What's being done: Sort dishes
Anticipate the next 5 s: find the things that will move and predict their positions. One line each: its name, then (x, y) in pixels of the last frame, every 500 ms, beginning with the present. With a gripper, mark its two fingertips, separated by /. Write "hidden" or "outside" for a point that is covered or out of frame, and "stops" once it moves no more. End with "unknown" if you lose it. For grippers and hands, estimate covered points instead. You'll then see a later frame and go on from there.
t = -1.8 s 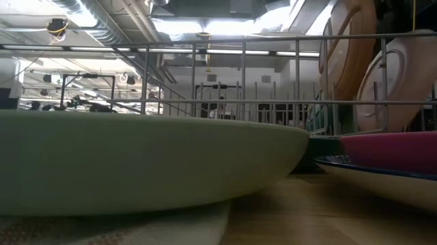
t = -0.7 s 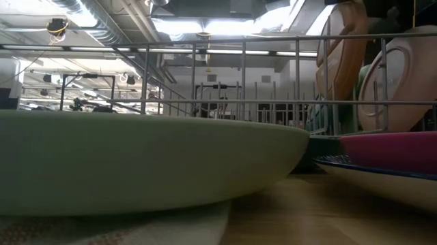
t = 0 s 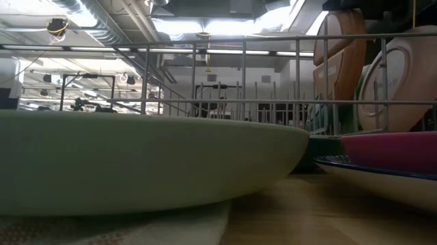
orange divided plate: (339, 61) (343, 60) (343, 68) (347, 76) (351, 79) (356, 79) (359, 80) stops
black robot gripper: (324, 9)/(335, 10) (336, 9)/(347, 12) (341, 29)/(352, 31) (356, 40)/(366, 43) (368, 38)/(382, 44) (375, 29)/(391, 43) (384, 21)/(396, 35) outside outside outside outside

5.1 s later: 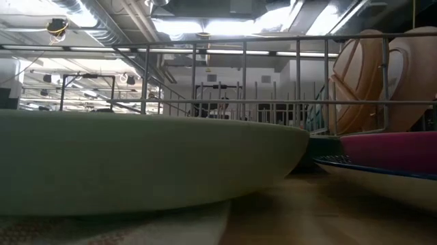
light green plate: (123, 162) (130, 140) (138, 117) (143, 84) (147, 34) (225, 1) hidden hidden (365, 1) (307, 10) (273, 5)

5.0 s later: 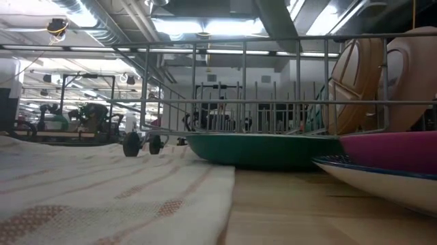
light green plate: (273, 5) (214, 3) hidden (255, 2) (293, 6) (324, 22) (316, 31) (308, 40) (308, 47) (308, 56) (312, 63)
black robot gripper: outside outside outside outside outside outside outside outside (317, 1)/(328, 4) (318, 9)/(328, 12) (322, 11)/(333, 15)

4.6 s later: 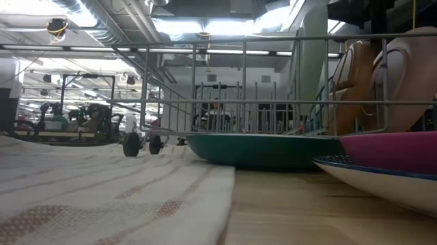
light green plate: (308, 59) (313, 64) (318, 69) (322, 73) (317, 80) (317, 83) (319, 84) (320, 85) (320, 85) (320, 85) hidden
black robot gripper: (318, 11)/(328, 14) (323, 11)/(335, 16) (328, 11)/(341, 18) (333, 12)/(347, 20) (331, 30)/(342, 35) (339, 33)/(350, 36) outside outside outside (394, 108)/(408, 71) (384, 145)/(402, 113)

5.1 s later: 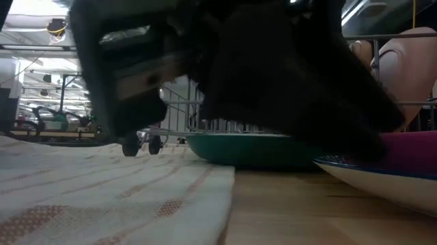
magenta plate: (418, 154) (414, 151) (411, 147) (407, 134) (403, 78) (375, 39) (355, 31) (344, 11) (345, 15) (348, 20) hidden
blue and white patterned plate: (413, 181) (407, 181) (402, 181) (397, 181) stops
black robot gripper: (381, 154)/(401, 123) (384, 156)/(397, 127) (387, 158)/(394, 131) (389, 159)/(391, 134) outside outside outside outside outside outside outside

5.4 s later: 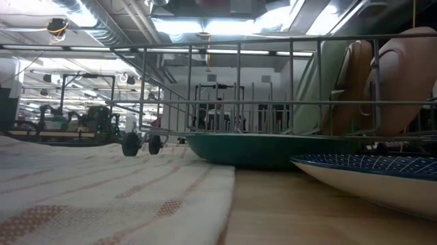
orange divided plate: (348, 87) (348, 87) (348, 87) (348, 87) (348, 87) (347, 87) (340, 88) (339, 88) (337, 88) (326, 88) (315, 88)
light green plate: (320, 85) (320, 85) (320, 85) (320, 85) (320, 85) (318, 85) (308, 86) (302, 86) (296, 86) (288, 86) (281, 86)
magenta plate: hidden hidden (269, 3) (275, 10) (281, 25) (273, 47) (272, 69) (270, 77) (267, 77) (257, 61) (247, 45)
pale pink plate: (399, 82) (399, 82) (399, 82) (399, 82) (399, 82) (398, 82) (391, 82) (391, 82) (388, 82) (375, 81) (362, 79)
gray wire dish rack: (290, 93) (290, 93) (290, 93) (290, 93) (289, 93) (287, 93) (280, 93) (279, 93) (278, 94) (271, 93) (265, 93)
black robot gripper: outside outside outside outside outside (271, 8)/(287, 12) (266, 26)/(283, 29) (258, 33)/(283, 37) (253, 36)/(280, 39) (251, 22)/(272, 26) (249, 8)/(264, 12)

